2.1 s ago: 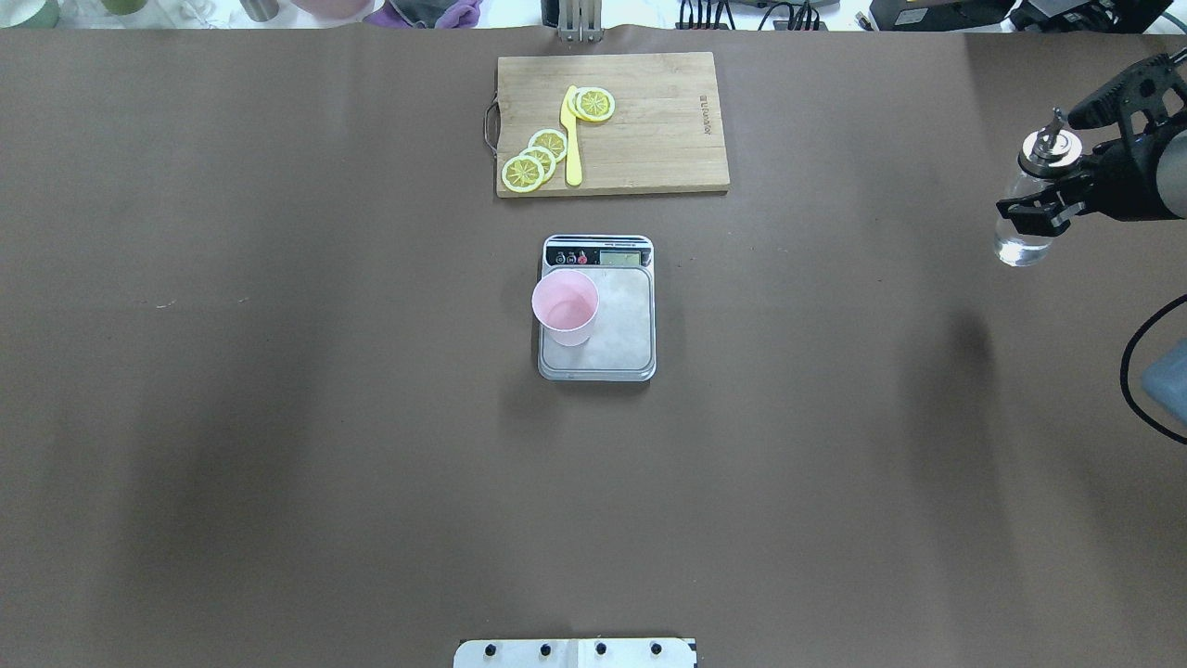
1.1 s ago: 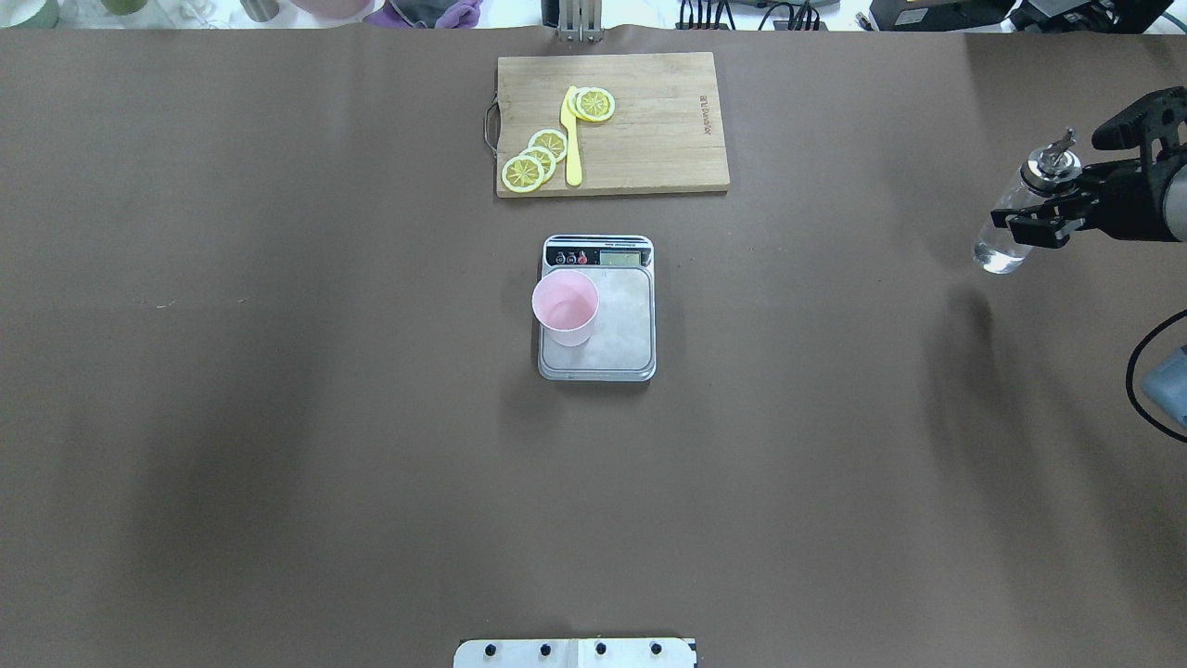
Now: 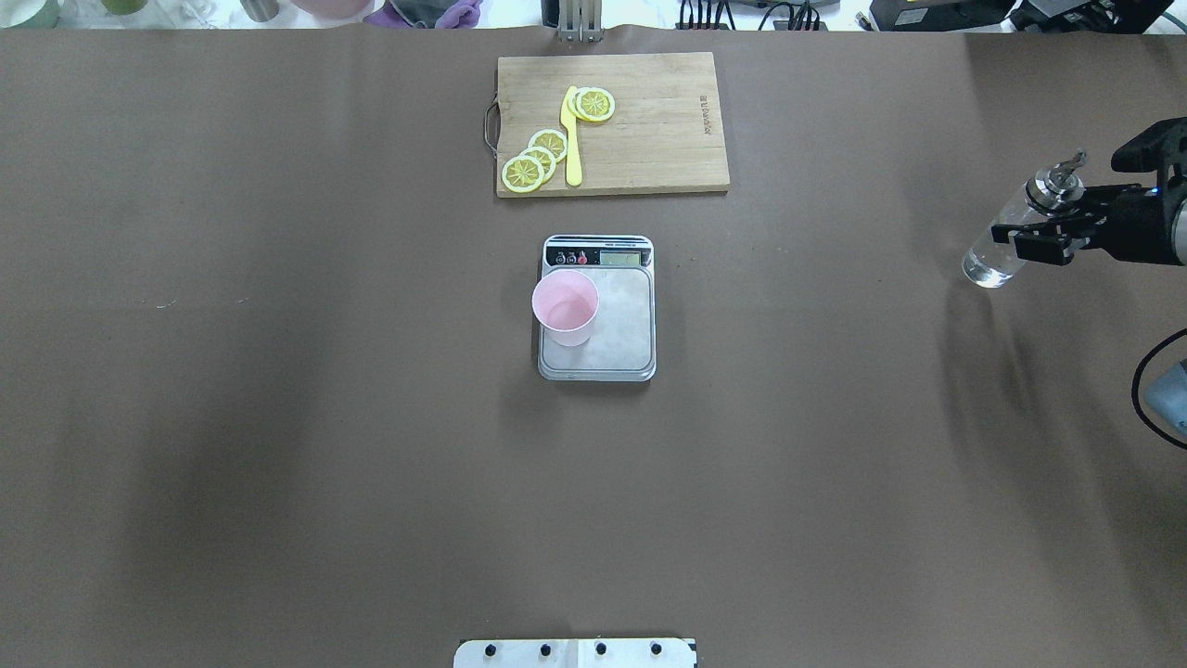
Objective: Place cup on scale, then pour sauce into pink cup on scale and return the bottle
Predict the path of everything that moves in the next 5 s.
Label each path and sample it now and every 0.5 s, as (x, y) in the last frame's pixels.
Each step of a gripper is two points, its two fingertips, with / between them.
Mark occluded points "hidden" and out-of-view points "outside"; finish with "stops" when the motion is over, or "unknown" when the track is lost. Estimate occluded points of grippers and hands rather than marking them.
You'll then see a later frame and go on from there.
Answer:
clear glass sauce bottle with metal spout: (1022, 226) (1023, 231) (1016, 240) (1008, 253) (1000, 261) (994, 265) (988, 269) stops
robot's right gripper: (990, 232)/(1022, 209) (992, 239)/(1024, 215) (985, 253)/(1013, 223) (980, 267)/(1004, 233) (975, 275)/(996, 238) (969, 281)/(988, 243) (963, 285)/(981, 247) stops

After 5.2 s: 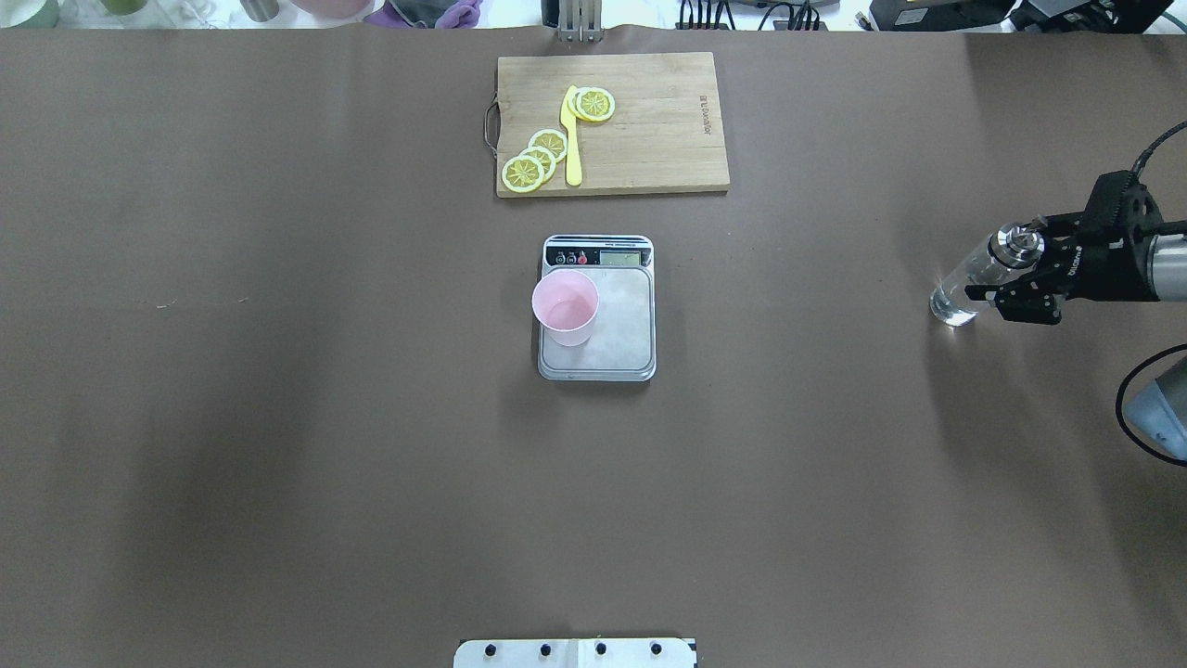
robot's right gripper: (965, 294)/(986, 251) (972, 302)/(994, 254) (981, 312)/(1004, 259) (1015, 324)/(1035, 272) (1071, 323)/(1090, 274) (1131, 287)/(1159, 248) outside outside outside outside outside

